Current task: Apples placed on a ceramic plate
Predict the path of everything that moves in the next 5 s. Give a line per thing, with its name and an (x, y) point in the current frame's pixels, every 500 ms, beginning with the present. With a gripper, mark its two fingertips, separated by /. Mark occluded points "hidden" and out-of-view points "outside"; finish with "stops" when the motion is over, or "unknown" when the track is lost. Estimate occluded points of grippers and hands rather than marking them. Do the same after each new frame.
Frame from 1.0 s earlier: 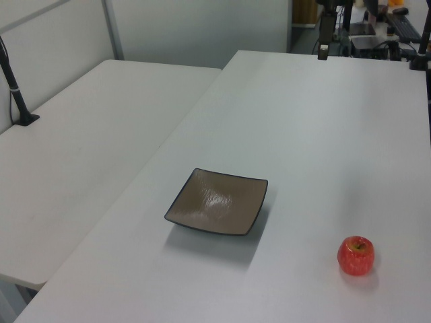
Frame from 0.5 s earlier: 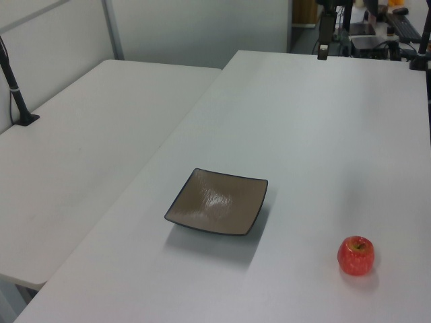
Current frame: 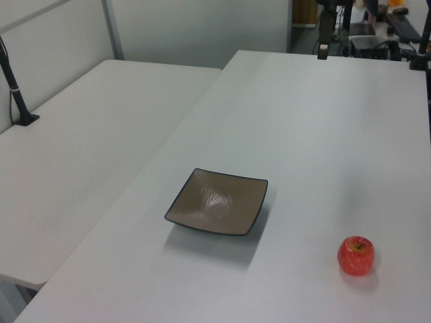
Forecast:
robot gripper: (323, 59)/(322, 44) (323, 58)/(322, 44) (319, 50)/(319, 38) (333, 63)/(325, 49) (359, 97)/(339, 79) (387, 156)/(358, 134) (387, 221)/(356, 194) (384, 259)/(354, 229) (374, 267)/(345, 237) (371, 271)/(343, 242) (367, 271)/(344, 244)

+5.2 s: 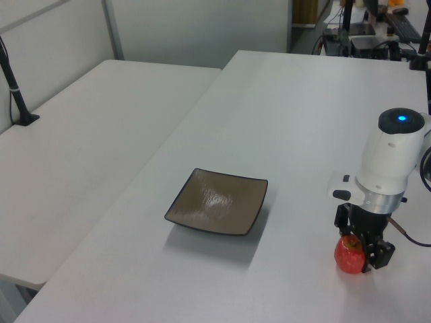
red apple: (352, 254) (334, 206) (317, 135) (292, 106) (253, 132) (223, 176) (214, 199) (212, 202) stops
robot gripper: (366, 271)/(345, 245) (346, 223)/(330, 198) (323, 151)/(316, 129) (296, 121)/(294, 101) (255, 147)/(256, 126) (224, 192)/(228, 169) (215, 215)/(220, 192) (215, 219)/(220, 191) (215, 190)/(221, 164) (256, 109)/(259, 89) (308, 46)/(307, 32)

